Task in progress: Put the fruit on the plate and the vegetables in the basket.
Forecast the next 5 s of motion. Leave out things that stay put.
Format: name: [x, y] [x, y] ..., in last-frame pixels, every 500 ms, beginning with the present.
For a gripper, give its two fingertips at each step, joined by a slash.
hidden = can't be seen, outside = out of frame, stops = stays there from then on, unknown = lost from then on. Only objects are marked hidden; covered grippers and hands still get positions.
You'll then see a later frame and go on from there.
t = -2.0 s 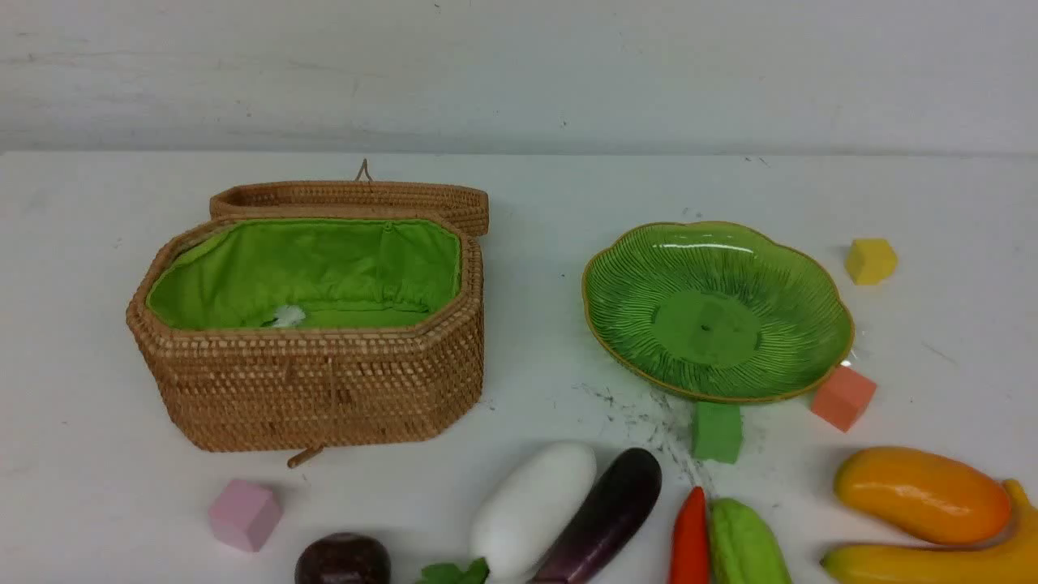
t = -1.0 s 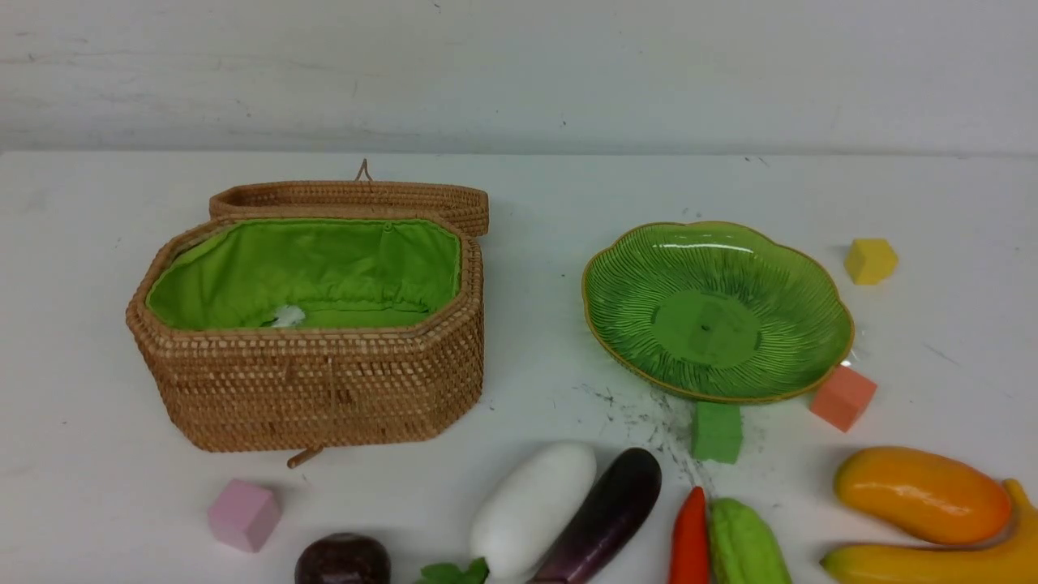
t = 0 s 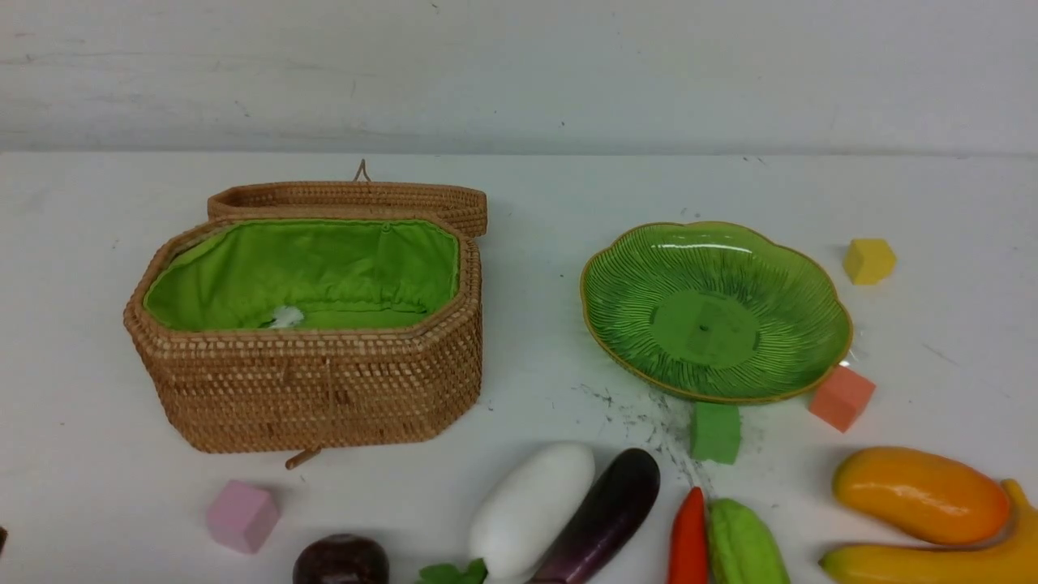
dark purple mangosteen: [342, 568] [342, 568] [342, 568] [342, 568] [342, 568] [340, 566] [338, 563] [464, 270] [611, 213] [660, 275] [648, 284]
robot's left gripper: outside outside outside/[8, 500] outside/[222, 581] outside [291, 551]/[381, 561] [308, 575]/[387, 582] [433, 249]/[516, 239] [621, 205]/[687, 204] [633, 249]/[712, 259] [573, 65]/[632, 75]

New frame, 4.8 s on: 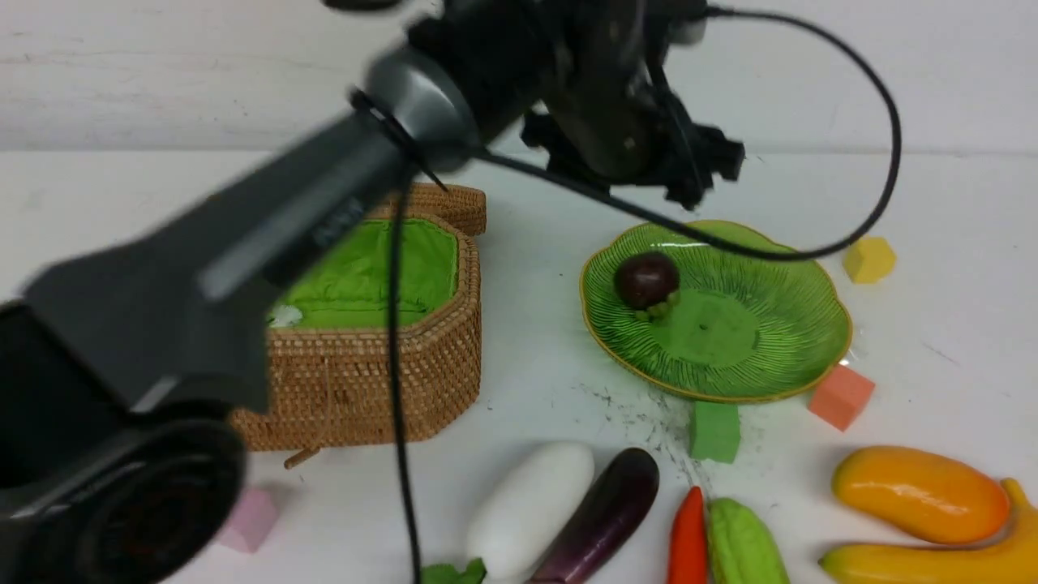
robot's left gripper: [617, 177]/[693, 193] [350, 22]/[366, 24] [66, 560]/[70, 560] [84, 569]/[90, 569] [36, 412]/[44, 412] outside outside outside stops

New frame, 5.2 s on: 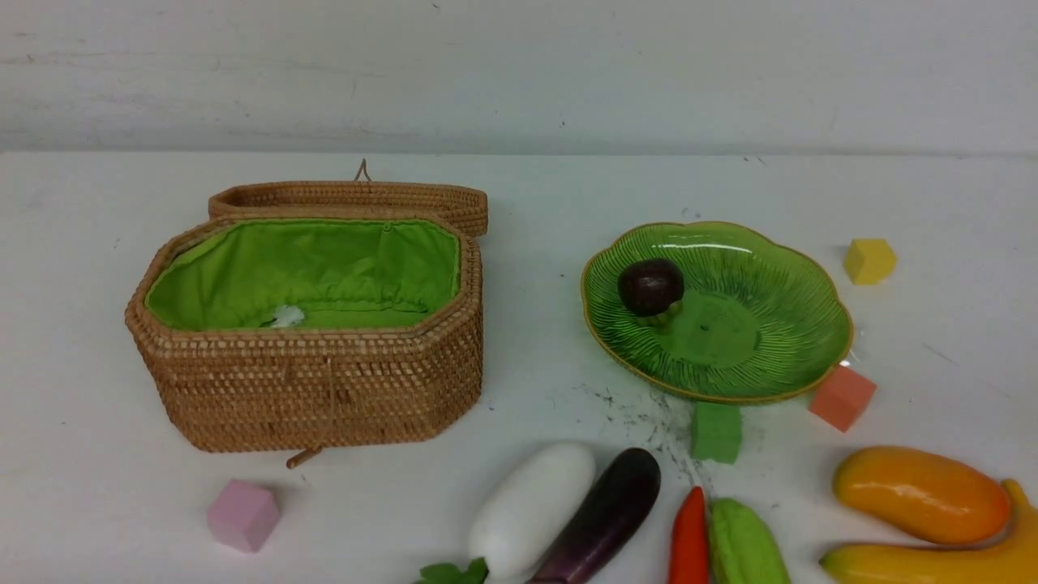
orange mango: [921, 495] [921, 495] [921, 495] [920, 493] [898, 450] [817, 273] [748, 245] [736, 301] [719, 311] [733, 312] [723, 309]
robot's right gripper: outside outside [936, 554]/[979, 481] [914, 534]/[955, 463] [883, 525]/[916, 470] [867, 335]/[914, 285] [688, 271]/[742, 266] [709, 309]/[771, 316] [838, 272]/[915, 272] [977, 441]/outside [937, 529]/outside

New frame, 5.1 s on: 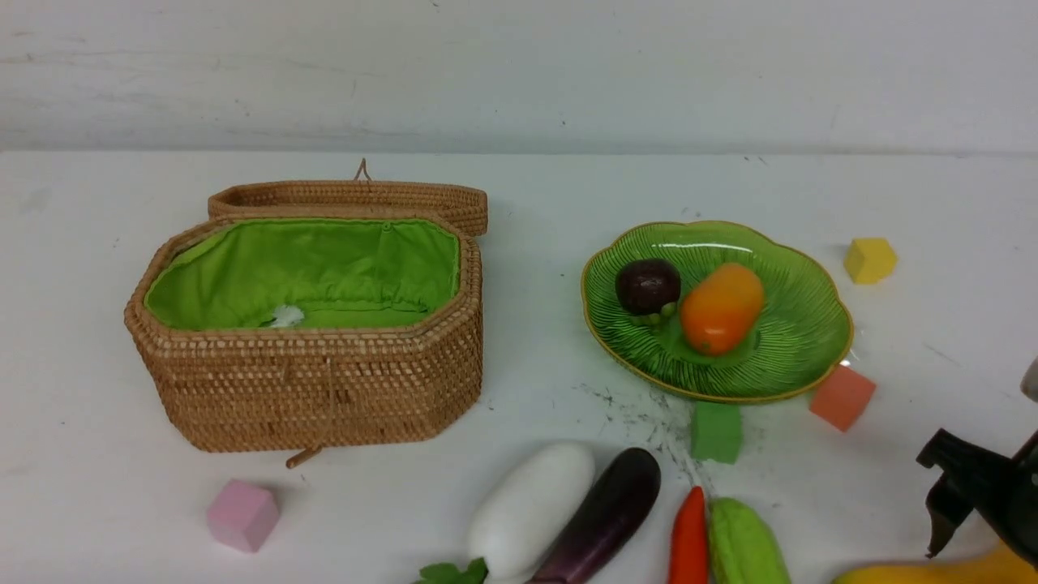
yellow banana: [962, 566] [957, 504] [952, 442] [848, 267] [790, 292] [770, 318] stops
green gourd: [748, 555] [748, 555] [748, 555] [748, 555] [748, 555] [748, 555] [748, 555] [748, 555] [722, 472] [674, 318] [592, 211]
robot's right gripper: [937, 543]/outside outside [932, 537]/[981, 563] [823, 270]/[860, 290] [767, 305]/[803, 326] [759, 312]/[821, 346] [827, 246]/[906, 273] [775, 555]/[856, 540] outside [724, 491]/[782, 479] [498, 189]/[548, 175]

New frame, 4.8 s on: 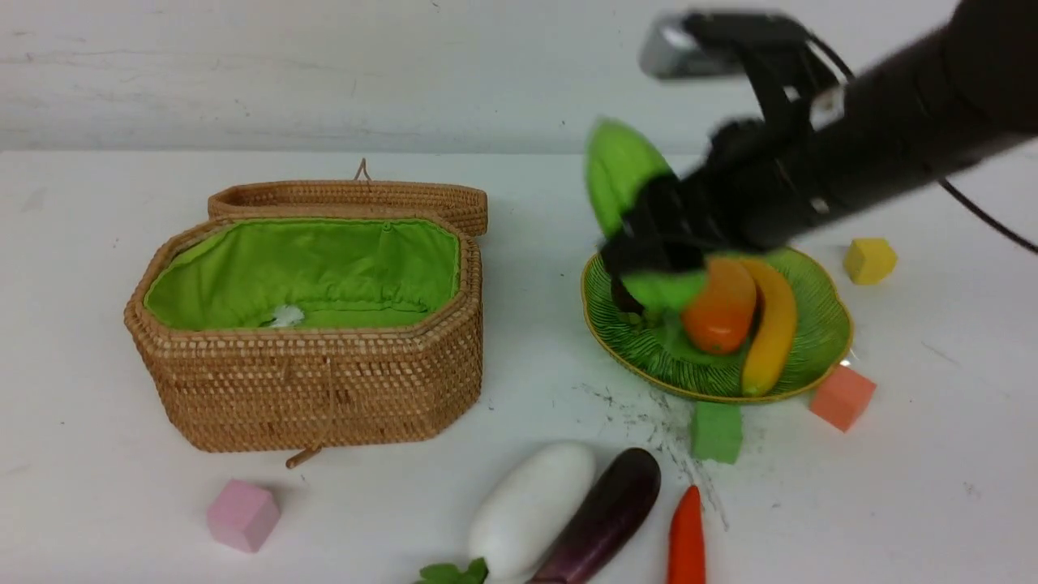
green gourd: [642, 216] [492, 201] [371, 190] hidden hidden hidden hidden hidden hidden hidden hidden
orange carrot: [686, 553] [686, 553] [686, 553] [686, 553] [686, 553] [686, 553] [683, 552] [723, 511] [471, 207] [363, 204] [323, 289]
robot's right gripper: [599, 251]/[651, 237] [358, 217]/[402, 196] [339, 241]/[404, 219] [586, 145]/[640, 117] [710, 446]/[773, 441] [672, 539]/[734, 547] outside outside [472, 176]/[512, 156] [305, 197]/[342, 175] [469, 136]/[520, 111]

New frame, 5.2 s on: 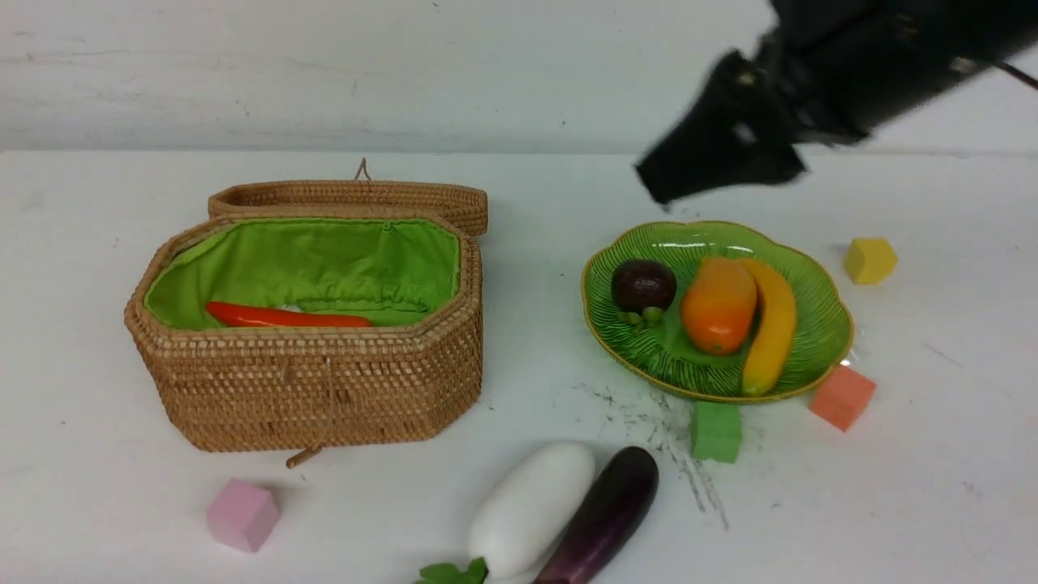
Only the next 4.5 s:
purple eggplant: [600, 522] [600, 522] [600, 522] [600, 522] [600, 522] [600, 522] [608, 519] [647, 500] [390, 254] [306, 239]
white radish with leaves: [527, 514] [527, 514] [527, 514] [527, 514] [527, 514] [527, 514] [529, 512] [537, 500] [557, 476] [567, 448]
robot's right gripper: [664, 186]/[695, 162] [986, 499]/[986, 499] [997, 521]/[997, 521] [993, 509]/[994, 508] [866, 534]/[891, 515] [611, 541]/[693, 523] [582, 502]/[653, 511] [600, 488]/[651, 483] [318, 80]/[362, 50] [296, 216]/[349, 162]

